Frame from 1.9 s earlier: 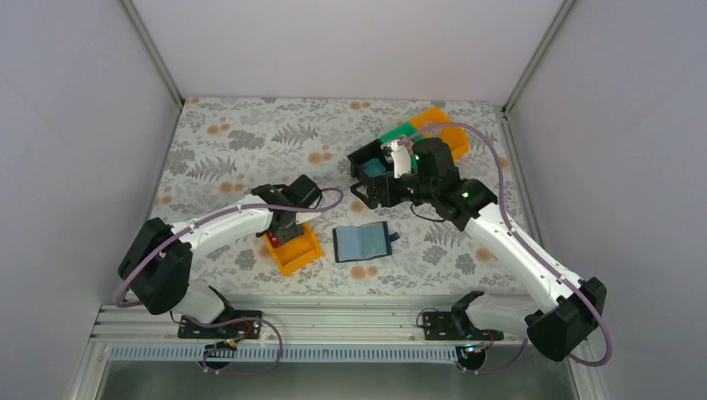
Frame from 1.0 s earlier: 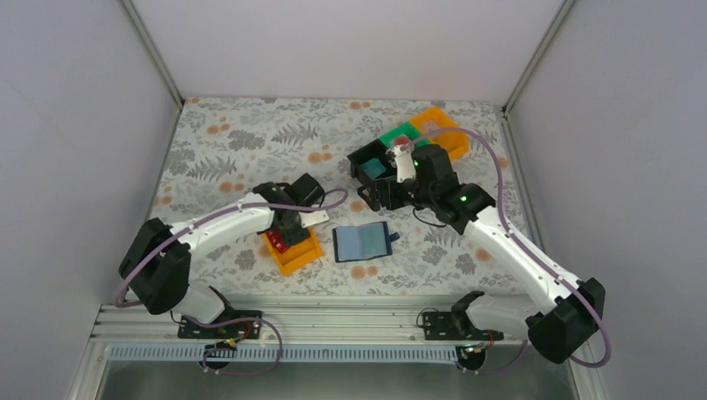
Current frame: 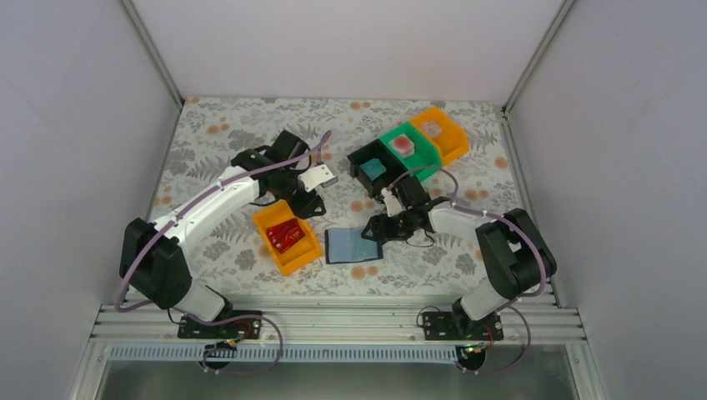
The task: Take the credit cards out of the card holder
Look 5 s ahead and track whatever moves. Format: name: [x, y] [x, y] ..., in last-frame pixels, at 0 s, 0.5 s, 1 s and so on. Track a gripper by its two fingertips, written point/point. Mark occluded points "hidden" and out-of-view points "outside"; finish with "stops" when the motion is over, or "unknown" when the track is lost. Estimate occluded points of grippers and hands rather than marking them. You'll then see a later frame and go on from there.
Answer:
blue card holder: [353, 244] [346, 246] [348, 189] [347, 169] [339, 172] [319, 189] [316, 204] [317, 206] [316, 202] stops
teal credit card: [366, 244] [359, 247] [365, 189] [365, 169] [355, 170] [334, 186] [332, 201] [333, 206] [332, 202] [328, 200] [326, 198]
robot's left gripper: [318, 199]/[326, 211] [318, 200]/[326, 212] [320, 156]/[337, 183] [316, 145]/[325, 181] [327, 181]/[327, 187] [307, 201]/[307, 202] [306, 213]/[306, 214] [308, 217]/[308, 218] [307, 210]/[308, 211] stops
robot's right gripper: [362, 235]/[379, 235] [367, 240]/[368, 240] [376, 182]/[377, 181] [375, 164]/[376, 163] [368, 164]/[368, 163] [347, 182]/[352, 158] [343, 198]/[354, 163] [340, 204]/[349, 173] [351, 206]/[362, 169] [344, 197]/[349, 179] [339, 202]/[345, 177]

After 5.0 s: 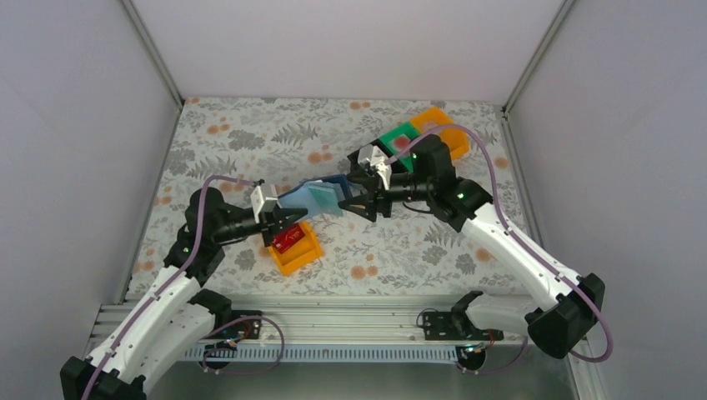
blue card holder: [314, 198] [315, 199] [314, 199] [311, 201] [306, 193] [302, 194] [307, 200] [340, 161] [314, 184] [301, 199] [302, 203]
teal credit card: [326, 198] [327, 200] [326, 198] [325, 198] [325, 192] [318, 195] [320, 201] [349, 163] [327, 186] [314, 202] [312, 205]
robot's left gripper: [306, 208]/[306, 209] [306, 207]/[306, 208] [306, 207]/[306, 208] [306, 209]/[307, 210] [302, 195]/[311, 223] [298, 193]/[303, 202] [303, 206]/[304, 207] [272, 180]/[285, 188] [299, 197]/[303, 207] [302, 204]/[305, 210] [304, 211]/[304, 211]
robot's right gripper: [339, 203]/[345, 178] [339, 207]/[347, 179] [339, 198]/[346, 178] [327, 201]/[331, 186] [319, 193]/[319, 191] [310, 196]/[311, 195] [323, 202]/[324, 198] [362, 157]/[363, 156] [319, 178]/[320, 177] [314, 203]/[314, 202] [312, 205]/[312, 203]

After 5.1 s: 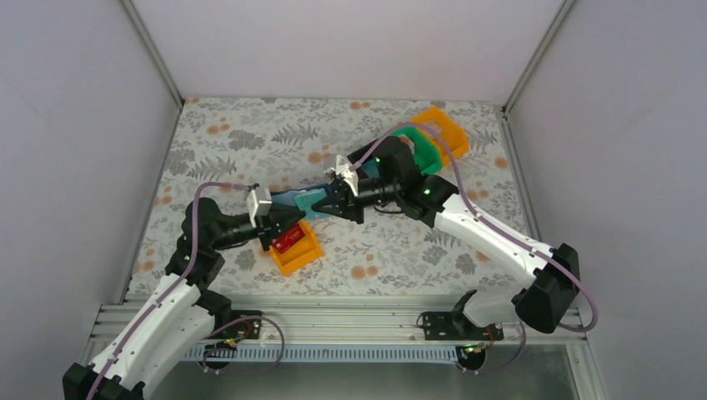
blue card holder: [302, 203] [306, 208] [306, 210] [308, 210] [310, 212] [310, 212] [309, 212] [312, 207] [328, 196] [346, 227] [368, 238]
robot's right gripper: [312, 206]/[312, 201] [323, 209]/[324, 203] [325, 210]/[326, 209] [326, 214]/[327, 205] [330, 213]/[330, 212] [330, 214]/[330, 212] [331, 214]/[331, 213] [332, 211]/[332, 209] [341, 200]/[341, 198] [359, 221]/[359, 221] [367, 245]/[383, 243]

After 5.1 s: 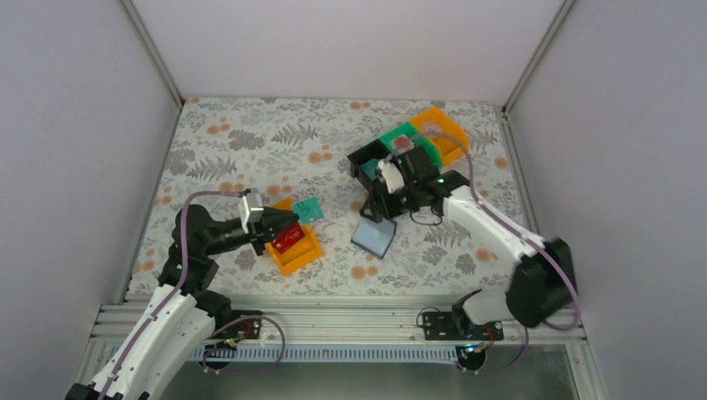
blue card holder: [374, 234] [369, 221] stops
teal credit card: [307, 210] [309, 211] [310, 212] [310, 213] [311, 214] [336, 187] [379, 159] [387, 156] [375, 162] [372, 168] [372, 168]
robot's left gripper: [297, 214]/[297, 214] [299, 215]/[299, 215] [302, 216]/[302, 216] [301, 217]/[301, 217] [301, 217]/[301, 217] [296, 207]/[302, 221] [244, 186]/[275, 196] stops
robot's right gripper: [361, 213]/[382, 206] [336, 205]/[353, 181] [316, 217]/[319, 195] [318, 214]/[321, 198] [316, 214]/[317, 202] [323, 198]/[323, 197] [404, 154]/[404, 155] [389, 150]/[389, 151] [375, 154]/[375, 155] [374, 165]/[376, 167] [371, 148]/[390, 163]

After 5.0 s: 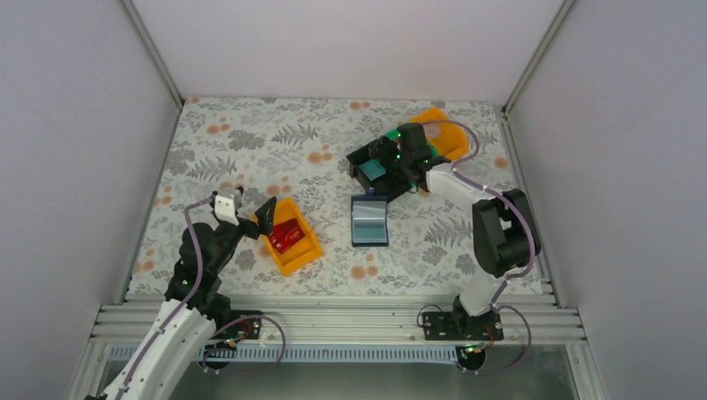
blue card holder: [369, 221] [369, 221] [369, 221] [364, 224] [359, 226] [357, 227] [356, 227] [355, 219] [350, 199] [324, 186] [297, 173]
robot's left gripper: [243, 187]/[274, 197] [248, 187]/[279, 199] [250, 187]/[280, 199] [250, 188]/[280, 200] [252, 187]/[281, 200] [254, 188]/[283, 202] [256, 189]/[285, 203] [257, 189]/[285, 204] [265, 190]/[290, 209] [276, 188]/[294, 214] [282, 192]/[291, 213]
robot's right gripper: [371, 145]/[390, 161] [369, 194]/[397, 197] [368, 214]/[393, 214] [367, 214]/[384, 212] [366, 218]/[372, 217] [370, 214]/[378, 213] [364, 213]/[373, 212] [361, 220]/[363, 220] [368, 182]/[368, 182] [350, 154]/[351, 153] [317, 163]/[317, 163]

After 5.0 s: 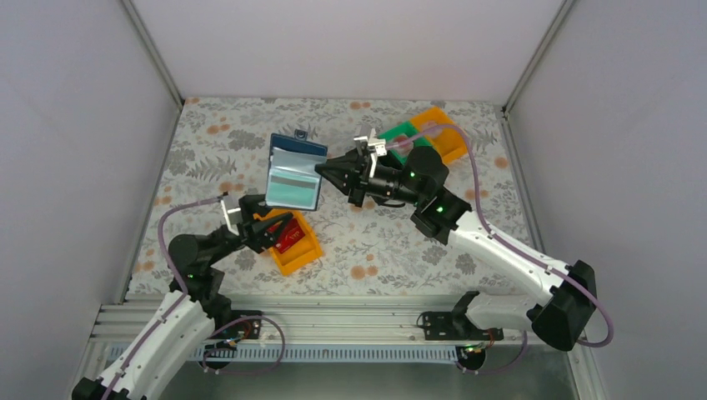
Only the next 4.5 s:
blue card holder: [295, 172] [294, 177] [291, 189] [289, 199] [288, 201] [286, 202] [286, 202] [286, 202] [289, 199] [293, 196]
robot's left gripper: [283, 195]/[290, 213] [288, 204]/[288, 204] [279, 192]/[285, 200] [281, 198]/[282, 198] [278, 201]/[279, 201] [277, 200]/[278, 200] [278, 200]/[278, 200] [278, 199]/[278, 199] [280, 200]/[281, 201] [278, 197]/[289, 206]
robot's right gripper: [317, 164]/[317, 163] [316, 162]/[317, 161] [307, 182]/[308, 181] [313, 184]/[324, 167] [287, 227]/[294, 205] [283, 223]/[288, 207] [286, 218]/[295, 195] [287, 219]/[294, 199] [291, 203]/[294, 197] [306, 191]/[306, 190]

